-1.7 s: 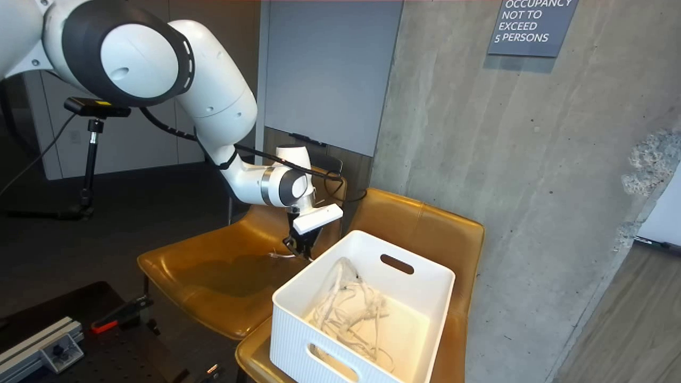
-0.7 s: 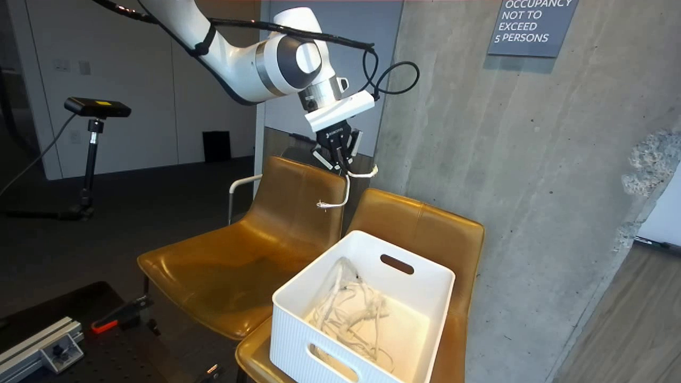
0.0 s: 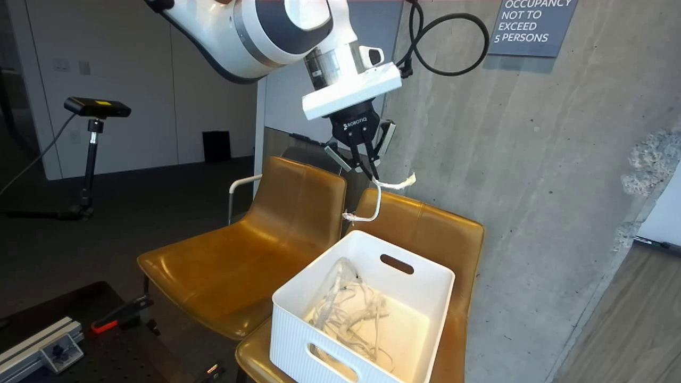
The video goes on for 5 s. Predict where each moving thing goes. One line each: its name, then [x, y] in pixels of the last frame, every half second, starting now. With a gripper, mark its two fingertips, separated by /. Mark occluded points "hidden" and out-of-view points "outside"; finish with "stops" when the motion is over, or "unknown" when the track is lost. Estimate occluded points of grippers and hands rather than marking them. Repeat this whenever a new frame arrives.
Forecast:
short white rope: [378, 198] [373, 258] [368, 318] [367, 326] [367, 326] [367, 326] [367, 327] [369, 329] [371, 332] [374, 335] [381, 336]
thick braided white rope: [335, 294] [335, 294] [335, 294] [335, 294] [335, 294] [335, 294] [335, 297] [336, 300] [338, 303] [340, 306] [348, 285]
thin tangled white rope: [349, 317] [349, 317] [349, 317] [349, 317] [349, 317] [349, 317] [349, 319] [349, 321] [350, 323] [350, 324] [350, 293]
gripper: [377, 178]/[373, 180] [377, 197]/[373, 198] [392, 205]/[373, 210] [391, 213]/[349, 218] [379, 244]/[337, 241] [368, 292]/[329, 281] [365, 333]/[327, 317] [357, 346]/[321, 329] [354, 358]/[325, 345] [347, 351]/[339, 347] [368, 295]/[363, 294]

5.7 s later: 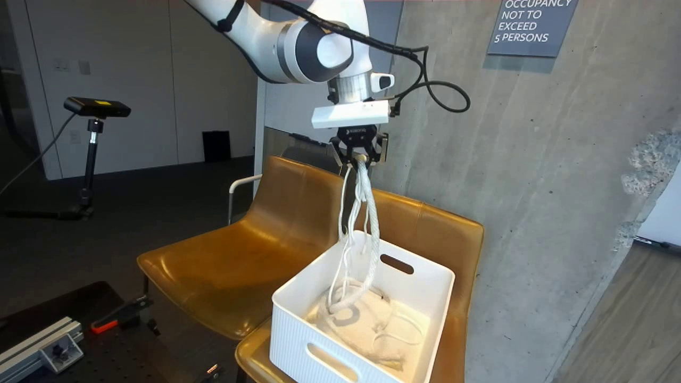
thick braided white rope: [361, 245] [307, 197] [223, 141] [193, 183] [192, 212] [217, 221] [236, 241] [232, 281] [235, 287] stops
thin tangled white rope: [349, 234] [307, 178] [244, 130] [207, 170] [209, 198] [233, 213] [247, 231] [236, 264] stops
gripper: [366, 176]/[362, 176] [333, 103]/[328, 104] [246, 71]/[241, 72] [207, 115]/[203, 115] [209, 153]/[205, 153] [239, 161]/[235, 162] [249, 180]/[245, 181] [271, 180]/[251, 182] [306, 182]/[275, 185] [366, 195]/[330, 199] [405, 234]/[365, 235]

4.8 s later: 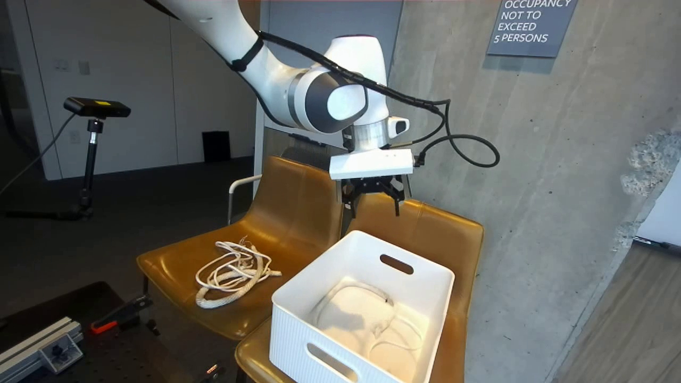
long white rope with frayed ends: [345, 309] [345, 309] [345, 309] [345, 309] [345, 309] [345, 309] [345, 309] [345, 309] [345, 306] [346, 298] [345, 274]
gripper: [396, 213]/[356, 216] [414, 265]/[375, 263] [395, 292]/[359, 287] [391, 312]/[355, 306] [381, 330]/[346, 323] [379, 333]/[352, 328] [369, 334]/[362, 332] [365, 333]/[365, 333] [376, 320]/[376, 320] [400, 272]/[400, 272] [410, 218]/[410, 218]

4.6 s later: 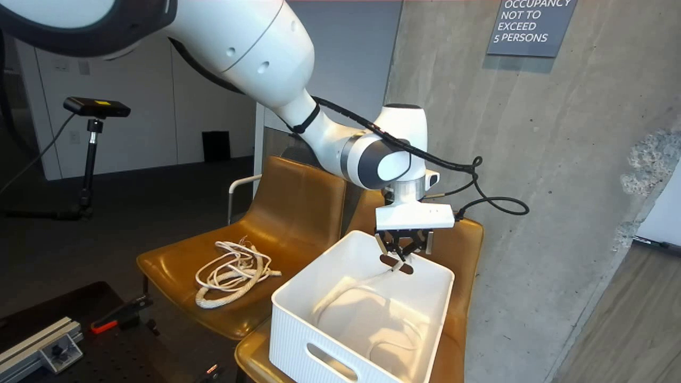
long white rope with frayed ends: [346, 297] [345, 268] [345, 240] [333, 209] [311, 191] [301, 192] [294, 193] [276, 192] [246, 192] [236, 203] [240, 223]
gripper: [404, 263]/[404, 263] [409, 205]/[409, 205] [371, 129]/[371, 129] [302, 85]/[302, 85] [252, 75]/[252, 75] [240, 82]/[240, 82] [236, 87]/[236, 87] [208, 77]/[208, 77] [221, 87]/[221, 87] [259, 137]/[259, 137] [234, 181]/[234, 181]

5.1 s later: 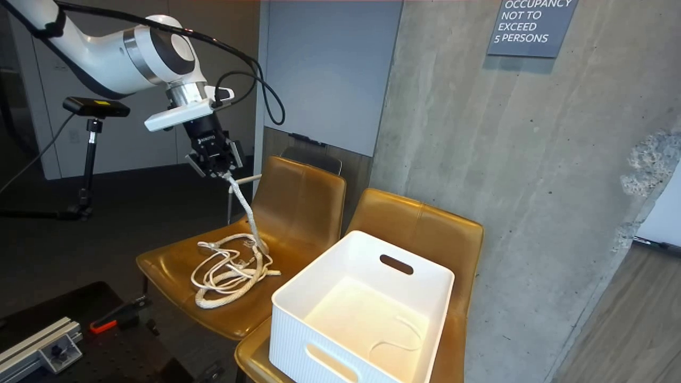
long white rope with frayed ends: [240, 226] [227, 270] [226, 279] stops
gripper: [230, 182]/[230, 182] [237, 185]/[225, 187] [278, 181]/[249, 186] [351, 206]/[314, 210] [395, 231]/[354, 232] [409, 259]/[368, 259] [380, 270]/[342, 267] [370, 319]/[329, 312] [350, 333]/[311, 327] [349, 338]/[311, 330] [370, 347]/[330, 338]

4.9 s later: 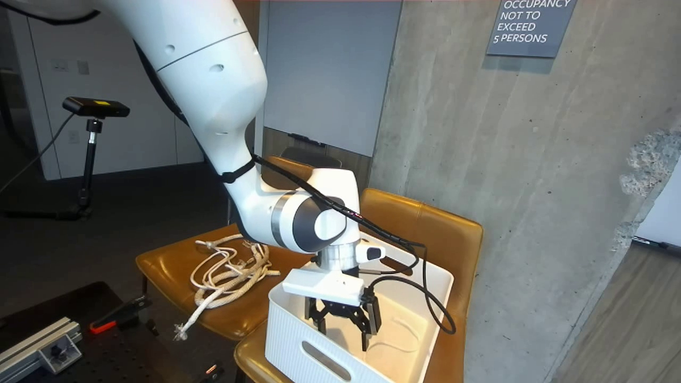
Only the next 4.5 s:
short white rope: [392, 342] [392, 342] [392, 342] [392, 342] [392, 343] [392, 344] [393, 320] [395, 284] [381, 247] [323, 205]
gripper: [365, 347]/[325, 338] [385, 332]/[347, 322] [382, 334]/[346, 324] [379, 350]/[345, 339] [367, 353]/[349, 348] [363, 351]/[360, 351] [377, 333]/[374, 333] [401, 294]/[398, 294] [384, 220]/[381, 220] [323, 172]/[320, 172]

